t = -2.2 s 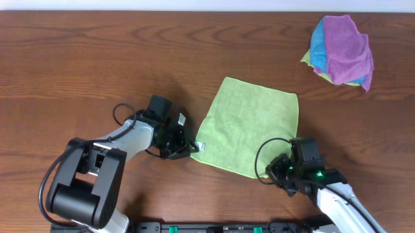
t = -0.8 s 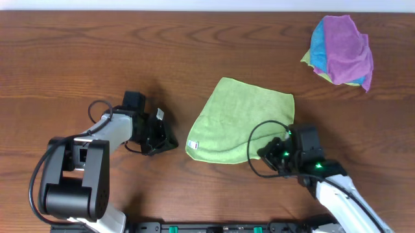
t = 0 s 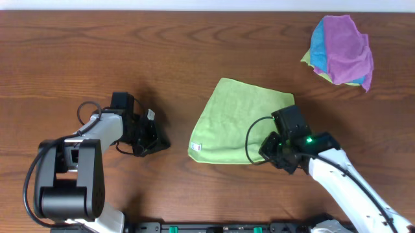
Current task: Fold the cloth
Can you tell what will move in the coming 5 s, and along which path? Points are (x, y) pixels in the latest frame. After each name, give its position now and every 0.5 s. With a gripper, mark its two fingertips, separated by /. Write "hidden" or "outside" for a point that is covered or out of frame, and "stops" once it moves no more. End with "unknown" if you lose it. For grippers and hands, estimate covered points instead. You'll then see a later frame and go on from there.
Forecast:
green cloth: (242, 124) (242, 128) (243, 129) (243, 129) (243, 129) (243, 129) (243, 129) (243, 129) (243, 129) (245, 129) (248, 135)
robot's left gripper: (171, 141)/(171, 141) (171, 140)/(171, 140) (173, 145)/(174, 145) (180, 142)/(186, 141) (190, 141)/(197, 140) (193, 142)/(200, 141) (190, 147)/(197, 147) (187, 147)/(194, 145) (193, 146)/(200, 143) (200, 148)/(202, 147) (204, 152)/(204, 152)
robot's right gripper: (268, 155)/(269, 156) (276, 166)/(290, 175) (276, 153)/(295, 165) (264, 166)/(279, 180) (258, 169)/(270, 183) (257, 168)/(270, 182) (257, 168)/(270, 182) (257, 168)/(270, 182) (257, 168)/(270, 182) (261, 171)/(269, 179) (271, 178)/(271, 178)

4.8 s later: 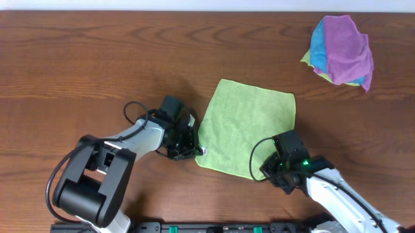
green cloth: (246, 129) (250, 141) (250, 143) (251, 137) (252, 129) (255, 126) (258, 123) (258, 121) stops
robot's left gripper: (204, 151)/(205, 151) (201, 162)/(201, 162) (201, 160)/(202, 160) (206, 143)/(206, 143) (212, 127)/(212, 127) (220, 111)/(220, 111) (221, 101)/(222, 101) (220, 101)/(221, 101) (221, 98)/(222, 98) stops
robot's right gripper: (268, 174)/(268, 174) (275, 190)/(275, 190) (273, 193)/(273, 193) (279, 173)/(279, 173) (281, 160)/(281, 160) (291, 150)/(291, 150) (296, 129)/(296, 129) (295, 124)/(295, 124) (295, 117)/(295, 117) (296, 113)/(296, 113) (294, 112)/(298, 114)

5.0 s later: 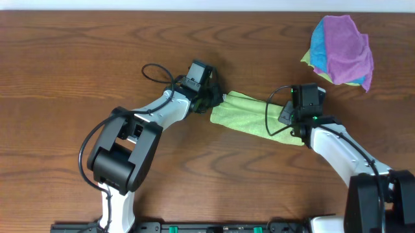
robot's left gripper: (221, 97)/(222, 97) (210, 96)/(231, 90) (197, 94)/(220, 91) (194, 97)/(217, 102) (206, 99)/(228, 109) (207, 99)/(229, 109) (208, 97)/(230, 108) (226, 104)/(233, 107) (233, 104)/(234, 104) (232, 108)/(233, 108) (233, 109)/(234, 109)
robot's right gripper: (294, 112)/(298, 114) (294, 103)/(315, 113) (297, 138)/(310, 152) (283, 147)/(292, 164) (283, 139)/(292, 157) (291, 134)/(301, 151) (294, 128)/(300, 139) (297, 136)/(297, 136) (297, 136)/(297, 136) (295, 136)/(295, 136) (291, 125)/(291, 125)

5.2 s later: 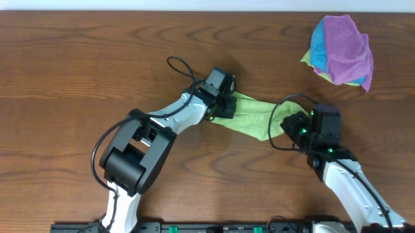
green cloth: (257, 116) (251, 115) (244, 112) (242, 111) (238, 109) (233, 108) stops
robot's left gripper: (233, 109)/(234, 109) (234, 109)/(234, 109) (231, 107)/(231, 107) (220, 89)/(220, 89) (201, 85)/(201, 85) (185, 76)/(185, 76) (184, 76)/(184, 76) (178, 74)/(179, 74) (174, 80)/(181, 79) (179, 81)/(189, 79) (198, 84)/(208, 82)
robot's right gripper: (285, 118)/(285, 118) (273, 109)/(273, 109) (260, 102)/(260, 102) (256, 101)/(256, 101) (236, 92)/(236, 92) (224, 99)/(224, 99) (214, 107)/(222, 109) (205, 100)/(224, 107) (228, 96)/(254, 105) (272, 126)/(307, 127) (295, 152)/(330, 158)

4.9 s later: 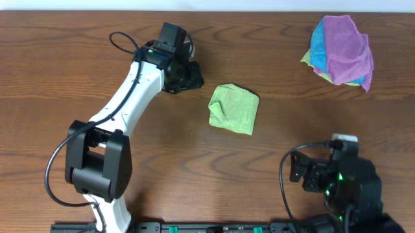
green cloth: (233, 109) (233, 109) (233, 109) (233, 109) (233, 109) (233, 109) (234, 109) (235, 108) (219, 104) (190, 97) (163, 100)
robot's left gripper: (196, 83)/(205, 82) (206, 90)/(215, 87) (199, 115)/(208, 109) (209, 123)/(221, 113) (210, 123)/(227, 109) (214, 124)/(231, 109) (217, 122)/(232, 106) (222, 116)/(222, 116) (210, 103)/(210, 103) (181, 93)/(181, 92) (151, 96)/(152, 95)
robot's right gripper: (293, 151)/(329, 155) (302, 150)/(335, 163) (305, 149)/(338, 163) stops

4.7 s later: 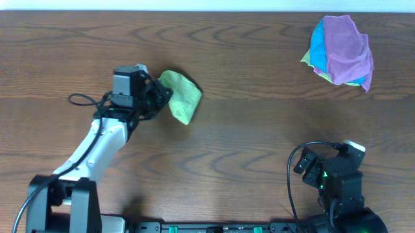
green cloth: (180, 95) (154, 102) (134, 112) (115, 120) (100, 127) (96, 129) (94, 132) (91, 134) stops
robot's left gripper: (172, 92)/(172, 91) (142, 97)/(143, 97) (119, 109)/(119, 108) (100, 118)/(101, 118) (84, 127)/(84, 127) (81, 129)/(82, 129) (77, 133)/(77, 132) (69, 145)/(83, 123) (61, 142)/(77, 119) (85, 126)/(101, 110) (101, 127)/(109, 107)

